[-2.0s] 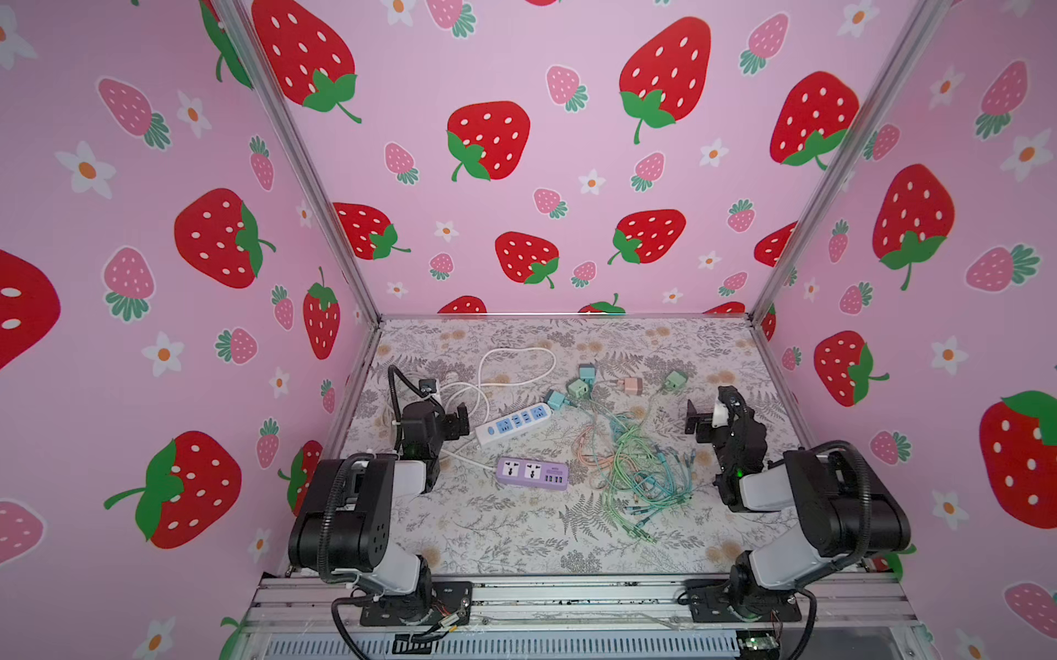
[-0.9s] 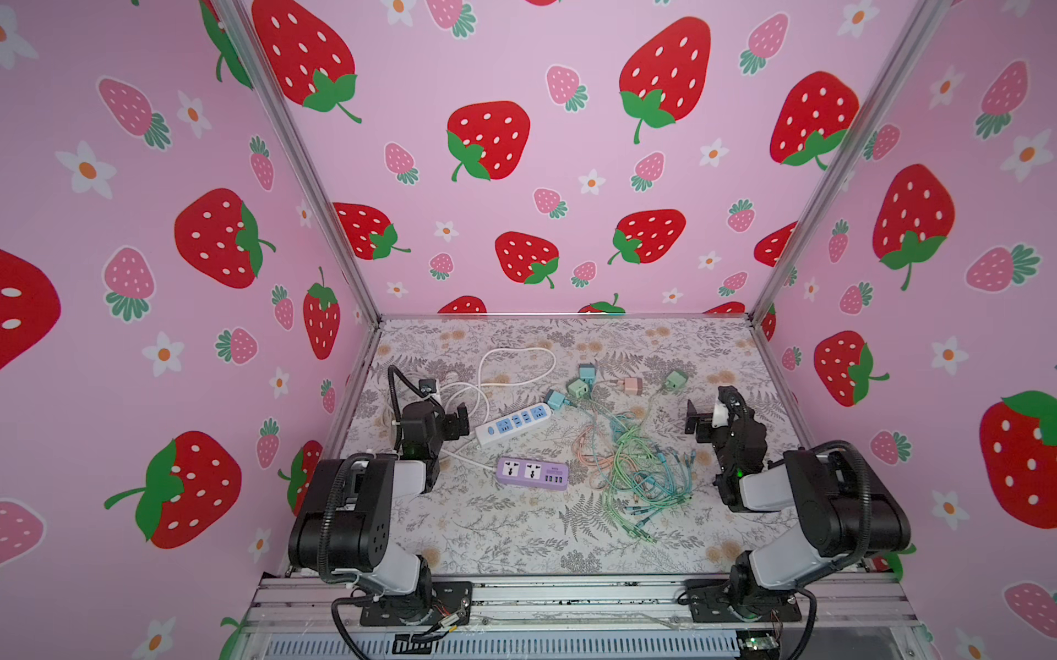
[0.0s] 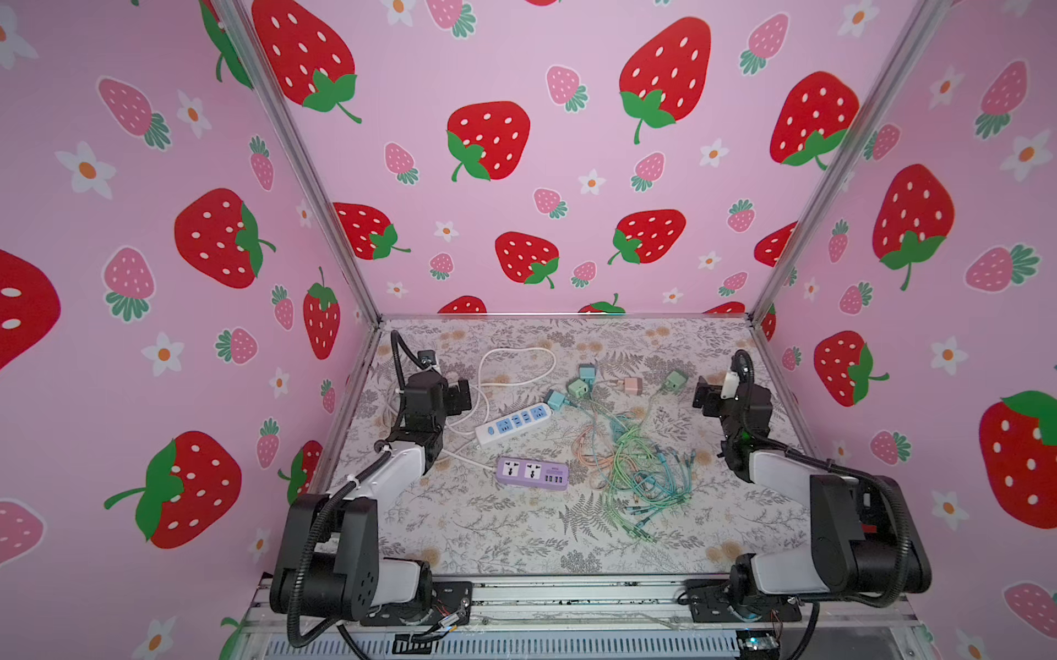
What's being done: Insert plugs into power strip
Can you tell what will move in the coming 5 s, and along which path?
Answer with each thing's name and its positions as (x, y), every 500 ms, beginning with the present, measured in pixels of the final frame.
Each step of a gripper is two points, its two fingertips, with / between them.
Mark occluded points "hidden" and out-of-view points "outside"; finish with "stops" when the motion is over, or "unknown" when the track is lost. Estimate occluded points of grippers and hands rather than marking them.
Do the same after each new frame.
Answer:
green plug adapter: (674, 381) (674, 381) (674, 381) (674, 381) hidden hidden hidden (668, 316) stops
tangled pastel cables: (636, 472) (636, 472) (636, 472) (636, 472) (636, 472) (636, 472) (636, 471) (638, 464) (640, 455) stops
robot's left gripper: (420, 383)/(460, 379) (453, 378)/(492, 376) (466, 392)/(504, 390) (462, 397)/(501, 395) (459, 399)/(498, 398) (459, 399)/(498, 398) (463, 399)/(502, 398) (477, 397)/(513, 398) (533, 411)/(562, 420) (575, 398)/(603, 399) (602, 416)/(629, 411)
robot's right gripper: (702, 378)/(742, 383) (690, 360)/(725, 367) (676, 361)/(706, 369) (665, 367)/(690, 376) (662, 374)/(685, 384) (667, 377)/(680, 382) (662, 350)/(677, 353) (659, 321)/(676, 322) (656, 312)/(674, 309) (658, 313)/(677, 307) (653, 329)/(671, 322)

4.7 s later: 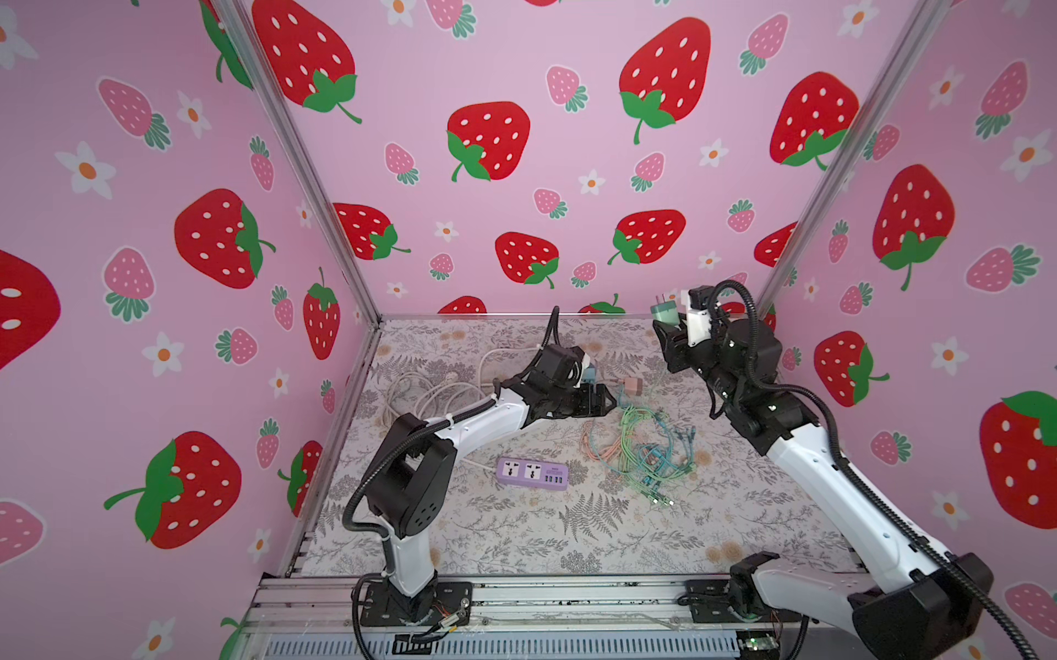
green plug adapter: (666, 312) (669, 311) (672, 310) (674, 315) (673, 324) (667, 333) (663, 338) (663, 341) (673, 341) (708, 318) (772, 270)
robot's left gripper: (589, 403)/(617, 401) (608, 412)/(630, 407) (613, 414)/(625, 411) (616, 412)/(618, 411) (610, 407)/(627, 400) (617, 391)/(635, 383) (623, 391)/(630, 388) (624, 394)/(625, 394) (616, 386)/(616, 386) (613, 399)/(613, 399) (609, 411)/(609, 410)
robot's right gripper: (654, 323)/(673, 316) (653, 332)/(671, 324) (659, 328)/(678, 319) (662, 329)/(681, 319) (662, 337)/(680, 326) (657, 348)/(673, 335) (654, 352)/(670, 338) (655, 355)/(671, 342) (664, 353)/(683, 343) (694, 327)/(717, 321) (748, 278)/(778, 273)

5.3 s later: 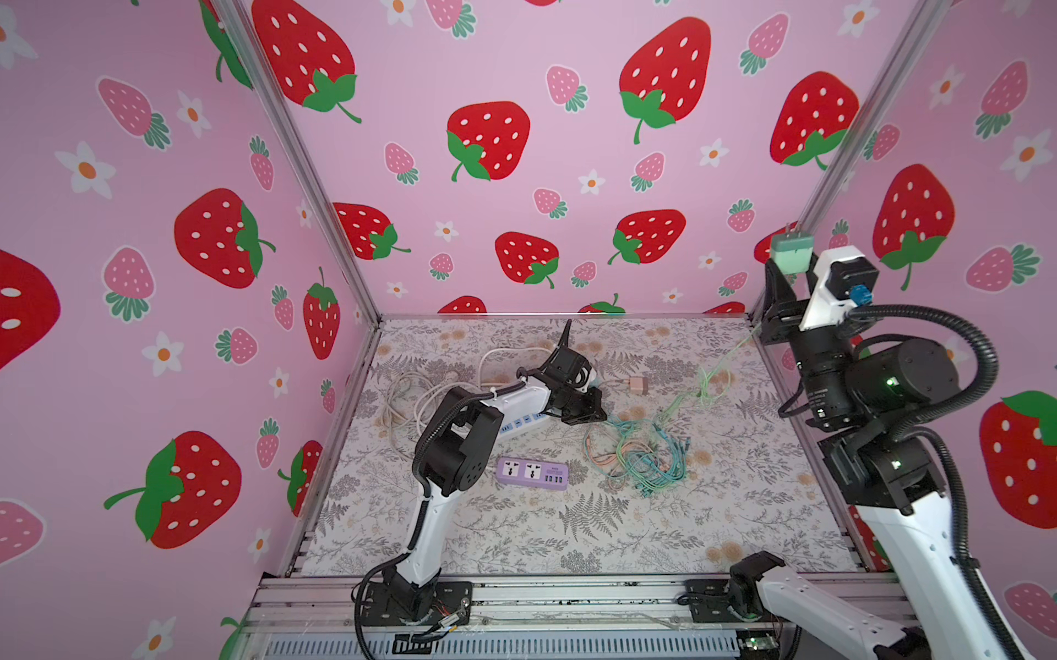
green plug adapter: (791, 252) (755, 249) (706, 299) (658, 348) (609, 398) (606, 401) (604, 403) (602, 396) (598, 382) stops
robot's left gripper: (607, 414)/(608, 414) (605, 405)/(617, 402) (571, 368)/(592, 363) (562, 387)/(584, 384) (582, 395)/(596, 391) (591, 401)/(598, 399) (594, 403)/(598, 401) (593, 397)/(598, 396) (587, 380)/(592, 379) (587, 373)/(590, 374) (590, 380)/(592, 382)
robot's right gripper: (768, 260)/(801, 254) (734, 264)/(763, 251) (649, 361)/(664, 346) (622, 396)/(632, 382) (603, 410)/(611, 394) (596, 416)/(604, 400) (598, 415)/(606, 398) (607, 410)/(626, 384) (611, 426)/(623, 411) (608, 416)/(615, 406) (606, 399)/(609, 389)

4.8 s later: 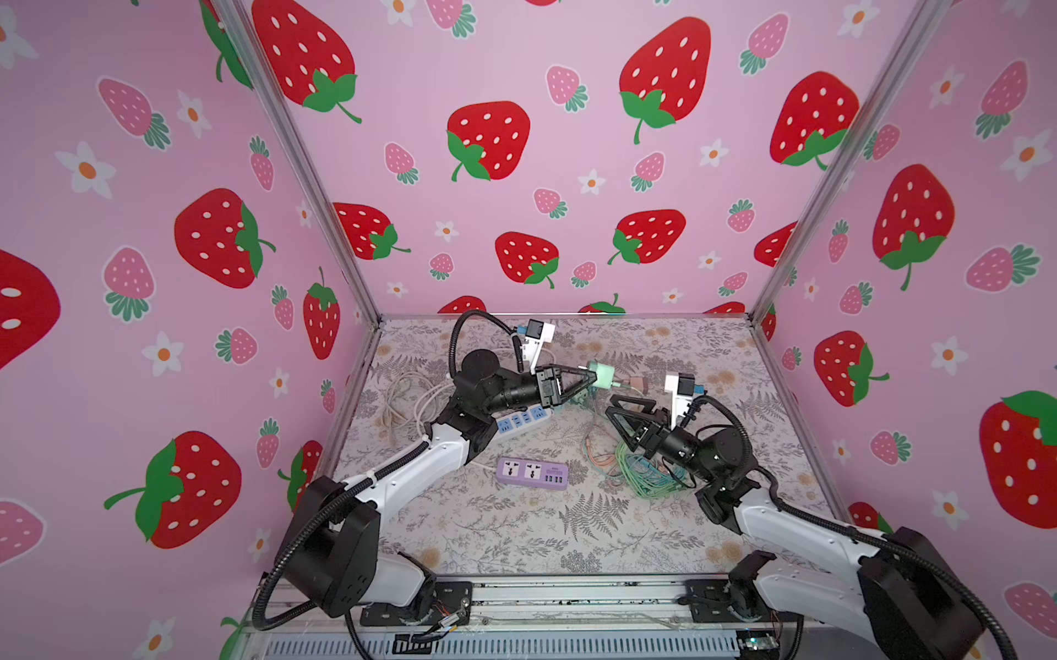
green plug adapter: (601, 376) (603, 380) (604, 383) (596, 383) (580, 361) (563, 328) (547, 295) (533, 295) (525, 345) (519, 375) (515, 398)
robot's left gripper: (590, 377)/(592, 379) (590, 382)/(592, 385) (592, 387)/(594, 391) (582, 388)/(586, 396) (541, 394)/(554, 400) (489, 414)/(509, 407) (474, 435)/(493, 425) (469, 444)/(489, 433) (471, 449)/(490, 437) (478, 444)/(492, 434) (481, 435)/(492, 429)
robot's right gripper: (607, 408)/(612, 398) (605, 393)/(606, 382) (603, 387)/(603, 381) (598, 385)/(599, 380) (580, 363)/(584, 357) (552, 363)/(558, 355) (539, 331)/(545, 323) (539, 273)/(546, 264) (521, 346)/(525, 341) (515, 377)/(518, 370) (514, 404)/(516, 395)

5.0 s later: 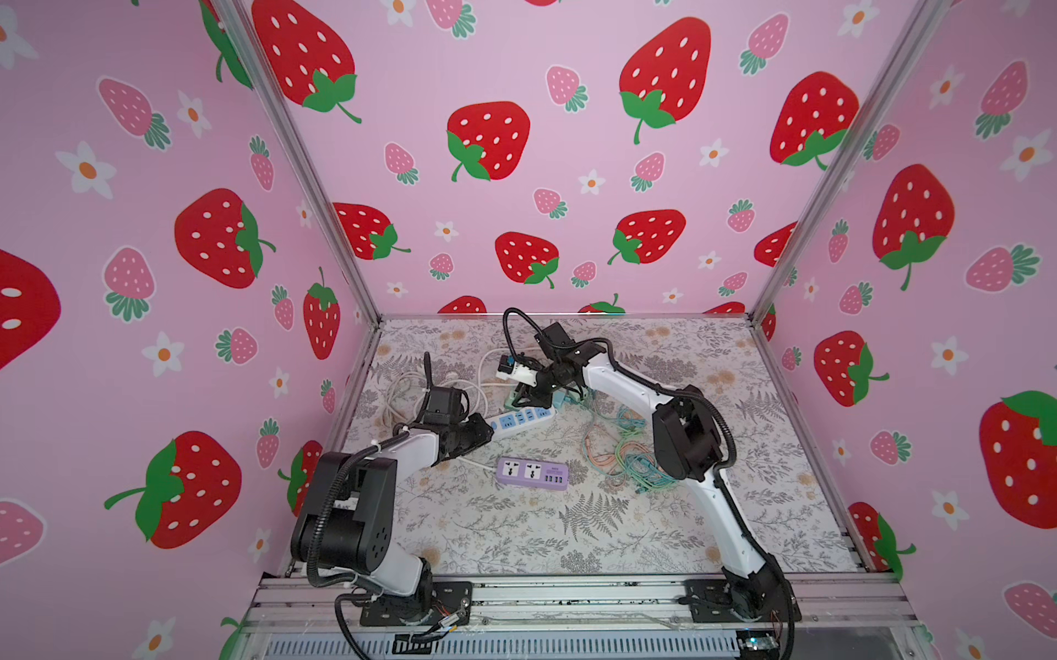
robot's right gripper: (514, 404)/(516, 395) (514, 410)/(515, 400) (513, 410)/(513, 400) (509, 410)/(509, 400) (511, 419)/(510, 409) stops

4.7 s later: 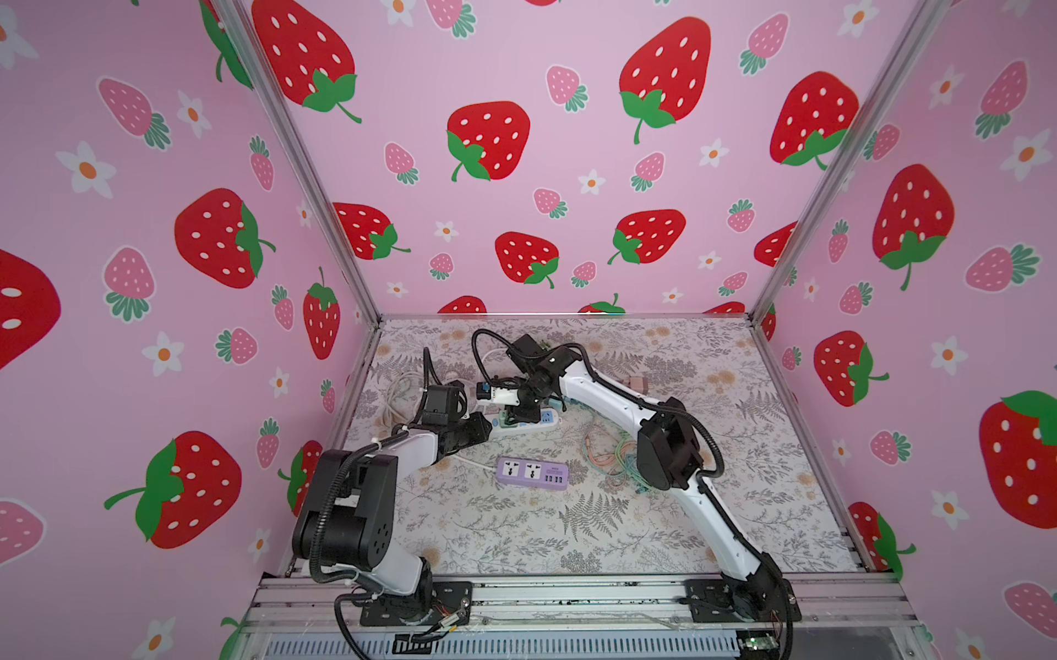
robot's left gripper: (481, 428)/(491, 425) (482, 428)/(492, 425) (482, 429)/(493, 425) (479, 429)/(491, 425) (473, 427)/(491, 421) (468, 419)/(490, 411) (465, 411)/(488, 402) stops
robot's right gripper: (507, 424)/(507, 414) (503, 424)/(505, 408) (509, 433)/(515, 403) (526, 441)/(535, 408) (551, 418)/(566, 392) (564, 390)/(583, 375) (567, 386)/(583, 375) (568, 392)/(584, 382) (568, 395)/(583, 385) (571, 398)/(585, 389) (573, 388)/(586, 379)

